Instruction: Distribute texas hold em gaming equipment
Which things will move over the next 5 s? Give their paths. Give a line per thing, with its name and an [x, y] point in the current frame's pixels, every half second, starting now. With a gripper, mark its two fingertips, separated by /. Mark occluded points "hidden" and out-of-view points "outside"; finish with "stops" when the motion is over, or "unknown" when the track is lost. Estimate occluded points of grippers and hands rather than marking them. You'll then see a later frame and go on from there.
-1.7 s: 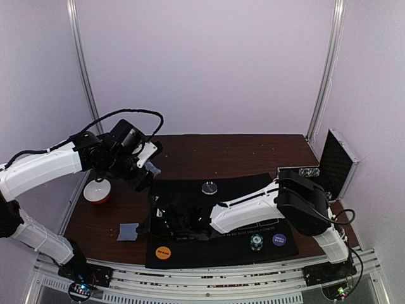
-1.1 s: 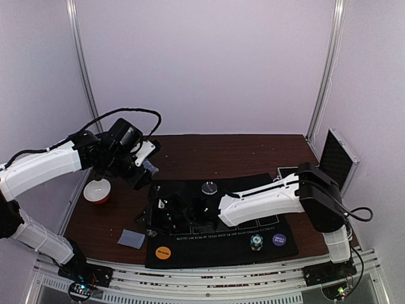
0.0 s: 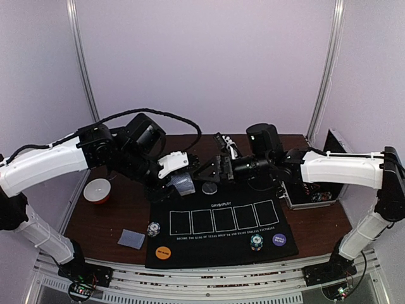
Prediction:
deck of blue-backed cards: [182, 184] [185, 185] [186, 186] [184, 186] [183, 187] [177, 182] [171, 175] [170, 175] stops
blue-backed playing card: [182, 182] [185, 184] [186, 184] [188, 184] [195, 183] [220, 209] [234, 241] [235, 248] [235, 255] stops
blue-backed playing card: hidden hidden hidden hidden hidden [177, 180] [171, 174] [170, 174] stops
left gripper: [184, 175]/[175, 191] [189, 176]/[179, 192] [190, 177]/[180, 192] [188, 177]/[178, 193] [186, 178]/[177, 194] [180, 173]/[172, 188] [173, 167]/[167, 182] [172, 167]/[165, 182] [171, 167]/[164, 182] [170, 165]/[164, 181] [170, 163]/[164, 181]
right gripper: [193, 174]/[194, 178] [182, 181]/[183, 186] [183, 184]/[184, 187] [191, 182]/[191, 184] [203, 179]/[203, 181] [226, 202]/[228, 204] [237, 231]/[240, 233] [232, 238]/[238, 239] [228, 244]/[237, 246] [213, 201]/[218, 204] [196, 161]/[197, 165]

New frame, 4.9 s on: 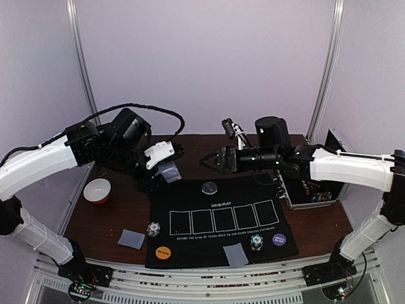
deck of blue-backed cards: [168, 172] [169, 174] [170, 175] [169, 174] [169, 174] [166, 172] [156, 163] [143, 152] [139, 148] stops
blue-backed playing card: [168, 171] [169, 172] [170, 173] [170, 172] [172, 172] [177, 168] [186, 169] [164, 194] [123, 218] [120, 228] [124, 233]
blue-backed playing card: hidden hidden hidden hidden hidden hidden [156, 162] [143, 151] [139, 147] stops
left gripper: [170, 163]/[164, 181] [170, 164]/[164, 182] [171, 165]/[165, 182] [171, 166]/[164, 182] [171, 166]/[163, 182] [169, 164]/[161, 181] [158, 156]/[152, 171] [145, 146]/[141, 159] [141, 142]/[137, 156] stops
right gripper: [199, 160]/[201, 164] [181, 167]/[182, 171] [167, 171]/[168, 176] [173, 170]/[174, 173] [177, 170]/[177, 172] [183, 165]/[184, 167] [193, 166]/[194, 168] [171, 192]/[172, 194] [128, 217]/[129, 219] [125, 227]/[125, 229] [126, 230]/[128, 233]

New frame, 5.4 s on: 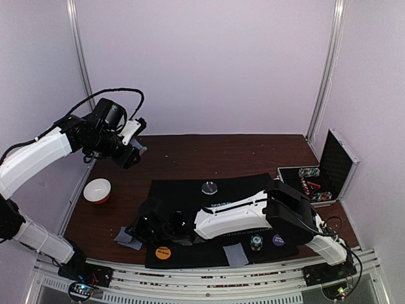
deck of blue-backed cards: [137, 147] [137, 147] [138, 148] [157, 161] [175, 174] [180, 174] [183, 175] [182, 175] [181, 175] [181, 175] [176, 174]
blue-backed playing card: [137, 146] [137, 146] [138, 147] [157, 160] [175, 172] [180, 173] [183, 173] [183, 173] [186, 173] [188, 174] [205, 193]
left gripper: [139, 141]/[135, 155] [139, 141]/[135, 155] [139, 141]/[136, 156] [158, 154]/[153, 169] [177, 164]/[170, 181] [183, 165]/[175, 182] [185, 166]/[177, 182] [185, 166]/[176, 182] [184, 166]/[175, 182] [184, 167]/[175, 182] [179, 166]/[170, 181]
right gripper: [125, 229]/[128, 233] [123, 224]/[131, 231] [125, 215]/[129, 222] [184, 158]/[187, 162] [214, 136]/[216, 141] [192, 160]/[193, 166] [179, 170]/[180, 175] [186, 171]/[187, 175] [191, 172]/[192, 174] [194, 173]/[194, 175] [209, 190]/[210, 192]

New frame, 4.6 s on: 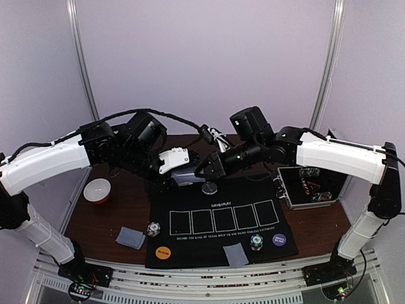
deck of blue-backed cards: [181, 175] [175, 174] [169, 173] [165, 173] stops
blue-backed playing card: [189, 174] [210, 199] [231, 224] [242, 244] [240, 255] [237, 254] [234, 253] [232, 252] [234, 255] stops
left gripper: [184, 167]/[175, 182] [178, 166]/[169, 181] [171, 165]/[163, 180] [168, 164]/[160, 180] stops
right gripper: [194, 173]/[195, 175] [213, 195]/[214, 197] [232, 217]/[234, 218] [241, 237]/[244, 237] [238, 249]/[240, 249] [234, 248]/[237, 248] [231, 247]/[234, 247] [227, 245]/[230, 246] [227, 248]/[230, 248] stops

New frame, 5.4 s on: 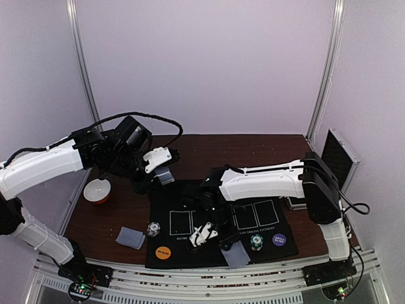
deck of blue-backed cards: [163, 175] [162, 174] [161, 173] [161, 173] [161, 172] [161, 172] [160, 171] [155, 167] [151, 163] [143, 158] [141, 157]
two of diamonds card: [163, 174] [162, 173] [161, 172] [161, 171] [161, 171] [163, 170] [171, 167] [187, 159] [203, 152] hidden hidden
left gripper: [166, 167]/[158, 182] [165, 165]/[157, 181] [163, 164]/[156, 181] [163, 164]/[156, 181] [162, 163]/[156, 181] [162, 163]/[156, 181] [160, 162]/[155, 179] [156, 159]/[151, 175] [153, 156]/[147, 170] [144, 152]/[140, 166] [142, 151]/[138, 165]
right gripper: [221, 245]/[230, 248] [213, 185]/[218, 188] [202, 139]/[203, 143] [183, 153]/[184, 157] [164, 167]/[165, 171] [165, 169]/[166, 172] [175, 165]/[176, 167] [192, 157]/[193, 159] [209, 148]/[211, 150] [186, 197]/[187, 198] [178, 219]/[179, 221]

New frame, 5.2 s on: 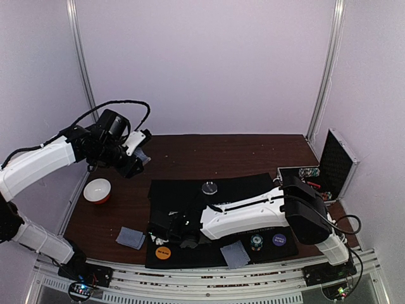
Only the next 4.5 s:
deck of blue-backed cards: [141, 157] [141, 157] [142, 158] [142, 158] [142, 158] [142, 158] [142, 158] [161, 172] [170, 174] [170, 172]
left gripper: [142, 151]/[139, 165] [142, 151]/[139, 165] [143, 152]/[139, 165] [143, 152]/[139, 165] [143, 152]/[139, 165] [143, 152]/[139, 165] [144, 153]/[140, 166] [163, 163]/[157, 179] [171, 165]/[165, 182] [171, 163]/[165, 180]
right gripper: [178, 222]/[180, 224] [177, 223]/[178, 225] [177, 223]/[179, 225] [176, 223]/[181, 225] [174, 224]/[183, 225] [174, 220]/[185, 222] [176, 209]/[186, 215] [182, 161]/[186, 165] [177, 153]/[179, 157] [169, 166]/[170, 170]

